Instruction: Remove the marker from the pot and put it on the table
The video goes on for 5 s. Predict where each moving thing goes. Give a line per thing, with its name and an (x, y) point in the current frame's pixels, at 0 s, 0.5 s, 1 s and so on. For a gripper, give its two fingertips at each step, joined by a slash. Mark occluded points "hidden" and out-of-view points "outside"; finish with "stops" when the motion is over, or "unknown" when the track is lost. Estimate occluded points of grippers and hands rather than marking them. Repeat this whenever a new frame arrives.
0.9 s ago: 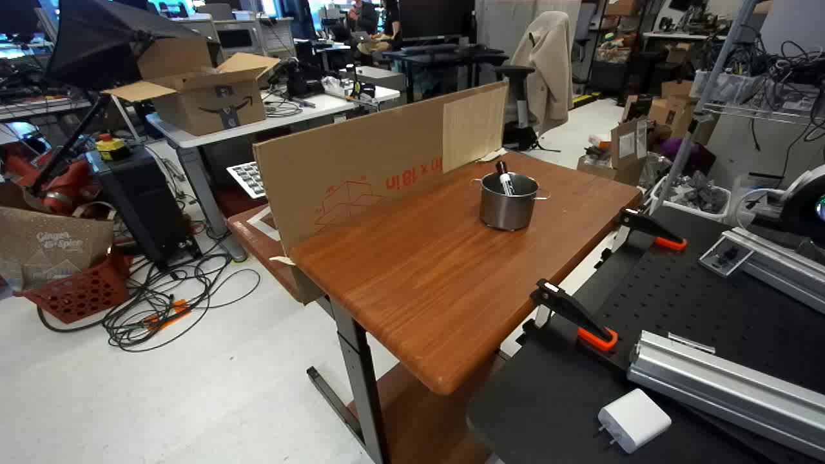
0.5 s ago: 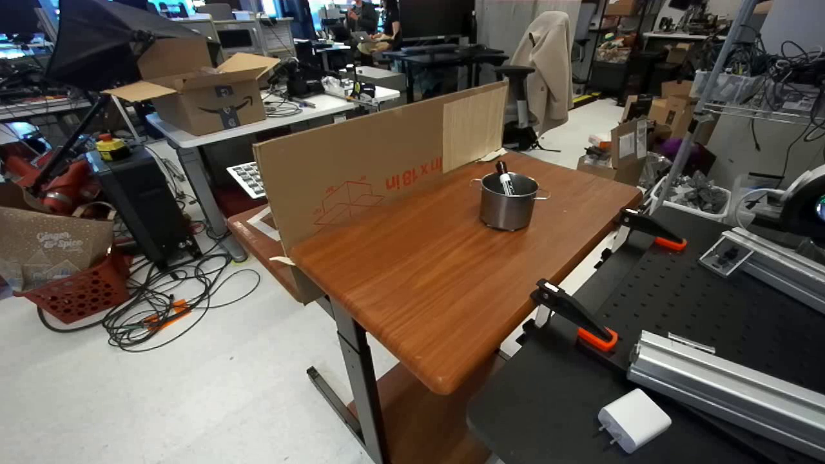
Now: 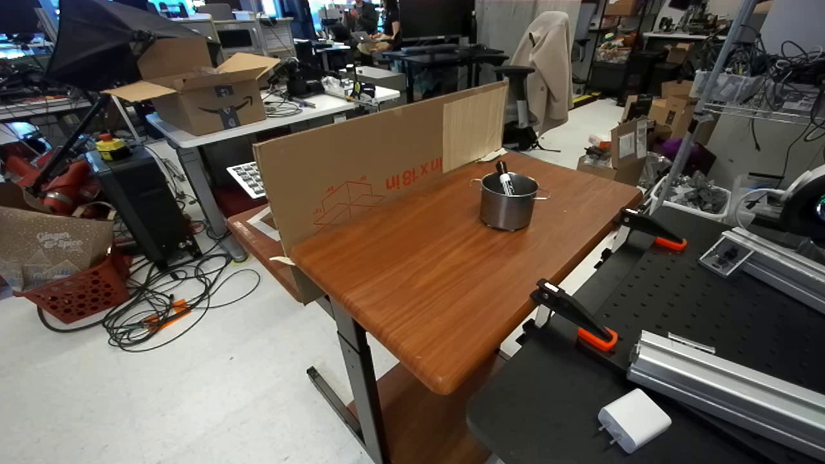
gripper: (693, 2)/(680, 7) (693, 2)/(680, 7) (693, 2)/(680, 7) (693, 2)/(680, 7) (693, 2)/(680, 7) (693, 2)/(680, 7) (689, 8)/(674, 11) (639, 45)/(611, 40) (574, 96)/(533, 96) (550, 135)/(508, 138) (535, 153)/(493, 158)

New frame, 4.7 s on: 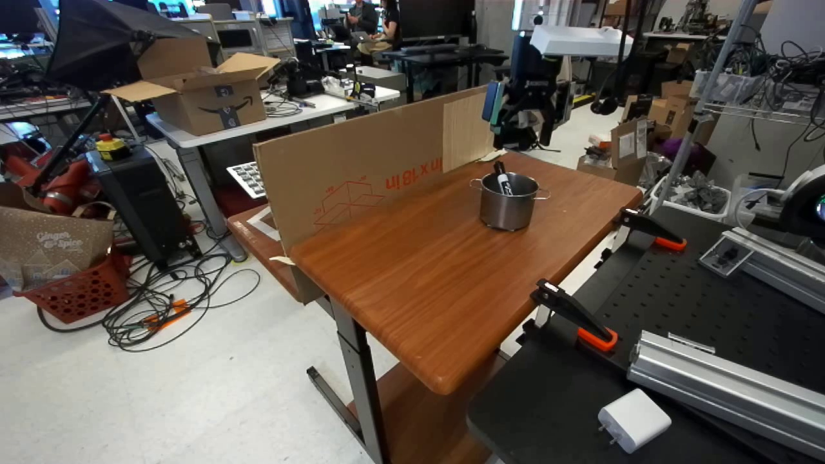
black and white marker: (511, 192) (512, 192) (513, 191) (514, 189) (507, 164) (490, 146) (472, 164) (454, 199) (437, 225) (428, 238) (424, 242)
gripper: (543, 145)/(500, 149) (529, 157)/(488, 164) (517, 166)/(497, 170) (509, 166)/(501, 168) (503, 139)/(494, 141) (488, 108)/(479, 108) (466, 131)/(457, 132) (447, 170)/(438, 172) (424, 198)/(415, 200) (410, 222)/(402, 226) (408, 226)/(391, 233)

